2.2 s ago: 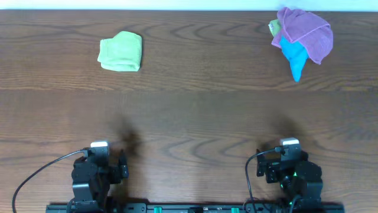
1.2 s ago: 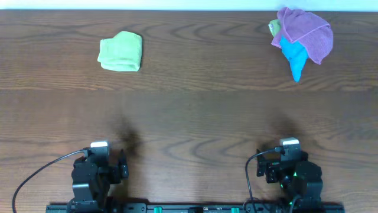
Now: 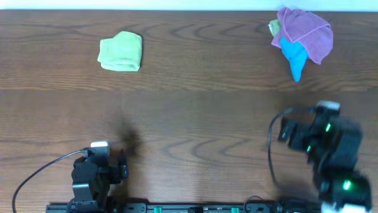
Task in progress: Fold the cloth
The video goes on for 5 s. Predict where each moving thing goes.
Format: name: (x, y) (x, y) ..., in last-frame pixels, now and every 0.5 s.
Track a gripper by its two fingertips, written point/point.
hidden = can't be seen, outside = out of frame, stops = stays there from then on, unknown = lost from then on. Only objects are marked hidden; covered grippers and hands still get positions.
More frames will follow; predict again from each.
purple cloth: (308, 33) (308, 33) (308, 33) (308, 33) (308, 33) (305, 32) (302, 33) (283, 48) (239, 87) (183, 128) (187, 117)
robot's right gripper: (285, 115)/(318, 122) (307, 46)/(340, 55) (305, 27)/(335, 35) (291, 30)/(316, 36) (279, 34)/(300, 37) (286, 34)/(288, 35) (286, 40)/(286, 40) (263, 36)/(263, 36) (216, 75)/(216, 75) (180, 113)/(180, 113) (206, 64)/(206, 64)

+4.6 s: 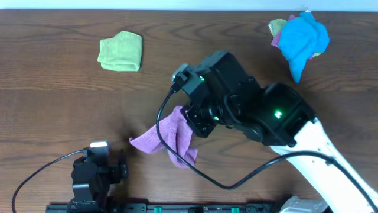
purple cloth: (170, 136) (191, 112) (207, 93) (207, 93) (207, 93) (207, 93) (207, 93) (207, 93) (207, 91) (207, 88) (213, 92)
robot's left gripper: (94, 151)/(123, 150) (94, 151)/(123, 150) (111, 140)/(138, 145) (118, 135)/(141, 134) (125, 97)/(144, 91) (141, 100)/(154, 87) (147, 98)/(160, 86) (148, 98)/(160, 86) (148, 98)/(160, 86) (148, 98)/(160, 86) (154, 101)/(167, 89)
robot's right gripper: (183, 111)/(183, 111) (223, 54)/(223, 53) (244, 57)/(270, 51) (238, 86)/(256, 90) (225, 105)/(239, 112) (217, 108)/(230, 114) (213, 110)/(226, 116) (212, 110)/(226, 115) (212, 117)/(213, 118) (214, 93)/(214, 93) (222, 97)/(222, 97)

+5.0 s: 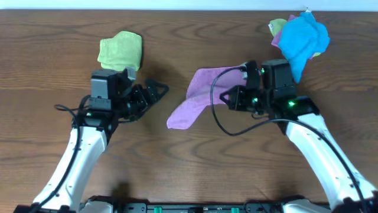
purple cloth: (213, 92) (223, 104) (223, 104) (223, 104) (223, 104) (224, 95) (226, 86) (224, 64) (214, 42) (211, 53) (207, 70)
robot's left gripper: (154, 101)/(167, 89) (162, 106)/(177, 95) (173, 129)/(188, 116) (181, 141)/(194, 126) (194, 137)/(205, 121) (207, 136)/(207, 135) (190, 100)/(191, 100) (175, 53)/(175, 52) (168, 28)/(168, 27) (168, 53)/(168, 52) (168, 87)/(168, 87)
robot's right gripper: (222, 97)/(222, 97) (254, 113)/(254, 113) (257, 113)/(257, 113) (257, 113)/(257, 113) (257, 113)/(257, 113) (257, 113)/(257, 113) (256, 81)/(256, 81) (249, 49)/(249, 49) (243, 26)/(243, 26) (243, 45)/(243, 45) (243, 77)/(243, 77)

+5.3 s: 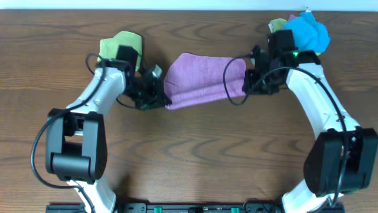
purple cloth: (204, 79) (208, 102) (210, 103) (210, 93) (210, 90) stops
robot's left gripper: (171, 105)/(172, 104) (179, 138)/(179, 138) (185, 124)/(185, 124) (180, 98)/(180, 98) (178, 84)/(178, 83) (176, 79)/(176, 79) (171, 81)/(178, 77) (164, 81)/(176, 74) (172, 69)/(173, 69) (180, 80)/(180, 80) (180, 84)/(180, 84)
robot's right gripper: (244, 91)/(244, 91) (247, 128)/(247, 128) (250, 113)/(250, 113) (248, 87)/(248, 87) (246, 77)/(246, 77) (244, 75)/(244, 75) (242, 76)/(249, 76) (241, 80)/(254, 82) (247, 74)/(268, 86) (252, 82)/(266, 99) (246, 84)/(257, 101)

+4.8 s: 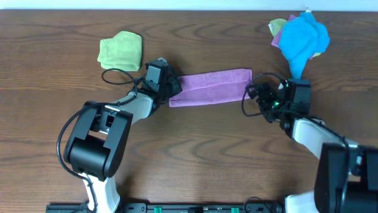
purple cloth: (211, 88) (211, 88) (211, 88) (208, 87) (196, 86) (186, 89) (182, 91) (180, 93) (177, 94) (175, 96) (174, 98)
robot's left gripper: (180, 83)/(180, 83) (180, 84)/(180, 84) (180, 84)/(180, 84) (181, 81)/(182, 81) (179, 85)/(180, 85) (174, 75)/(175, 75) (162, 67)/(163, 67) (149, 66)/(150, 66) (148, 64)/(148, 64) (139, 62)/(140, 62) (135, 62)/(142, 59)
robot's right gripper: (247, 86)/(259, 104) (239, 79)/(247, 92) (241, 86)/(241, 86) (233, 80)/(233, 80) (208, 72)/(208, 72) (192, 85)/(192, 85) (189, 83)/(189, 83) (177, 91)/(177, 91) (164, 98)/(170, 95) (154, 111)/(163, 106) (153, 111)/(173, 100)

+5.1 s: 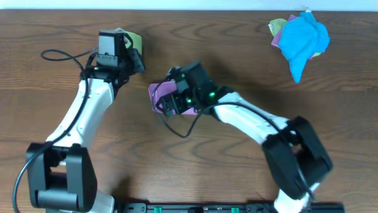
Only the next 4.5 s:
purple cloth: (174, 98) (174, 98) (174, 98) (174, 98) (174, 98) (174, 98) (176, 96) (185, 85) (170, 56) (146, 31)
robot's left gripper: (133, 60)/(141, 57) (130, 71)/(149, 63) (138, 86)/(156, 76) (146, 105)/(161, 92) (152, 115)/(164, 100) (156, 112)/(168, 95) (162, 107)/(170, 93) (174, 93)/(174, 92) (161, 46)/(161, 45) (133, 17)/(133, 16)
robot's right gripper: (157, 105)/(178, 95) (194, 97)/(218, 89) (237, 116)/(264, 108) (250, 142)/(278, 139) stops

